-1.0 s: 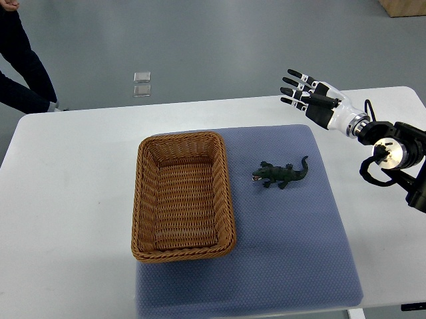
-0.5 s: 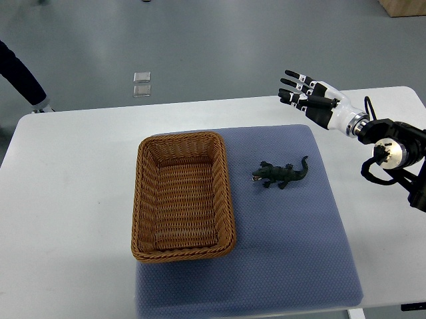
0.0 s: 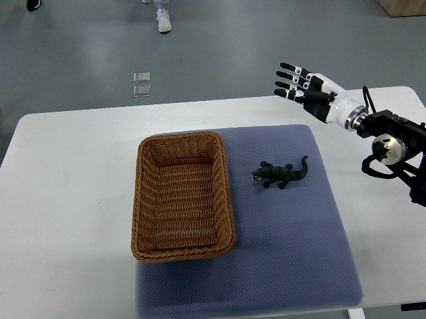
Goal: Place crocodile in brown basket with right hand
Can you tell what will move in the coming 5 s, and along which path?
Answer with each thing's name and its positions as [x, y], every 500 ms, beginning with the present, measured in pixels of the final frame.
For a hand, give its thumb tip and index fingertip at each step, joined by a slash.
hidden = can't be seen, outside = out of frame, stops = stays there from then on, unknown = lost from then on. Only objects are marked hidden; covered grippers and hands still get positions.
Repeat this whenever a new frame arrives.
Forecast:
toy crocodile: [280, 173] [280, 173] [280, 173] [280, 173] [280, 173] [280, 173] [280, 174] [280, 171] [278, 163] [272, 153] [258, 133]
five-fingered robot hand: [295, 99]/[275, 92] [270, 132]/[258, 94] [298, 165]/[256, 138] [295, 178]/[248, 160] [297, 186]/[253, 166] [297, 185]/[256, 166] [295, 183]/[261, 166] [294, 178]/[262, 164] [289, 169]/[262, 160] [282, 159]/[260, 153] [265, 139]/[247, 134]

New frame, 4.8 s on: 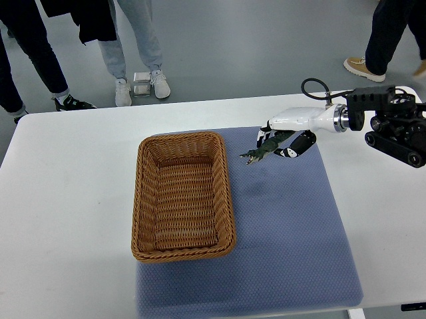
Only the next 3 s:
toy crocodile: [268, 146] [243, 114] [214, 139] [184, 165] [173, 175] stops
five-fingered robot hand: [276, 152]/[258, 146] [248, 120]/[230, 115] [230, 138]/[198, 123] [212, 157]/[166, 130] [222, 139]/[193, 114] [255, 104]/[252, 91] [298, 96]/[276, 100]

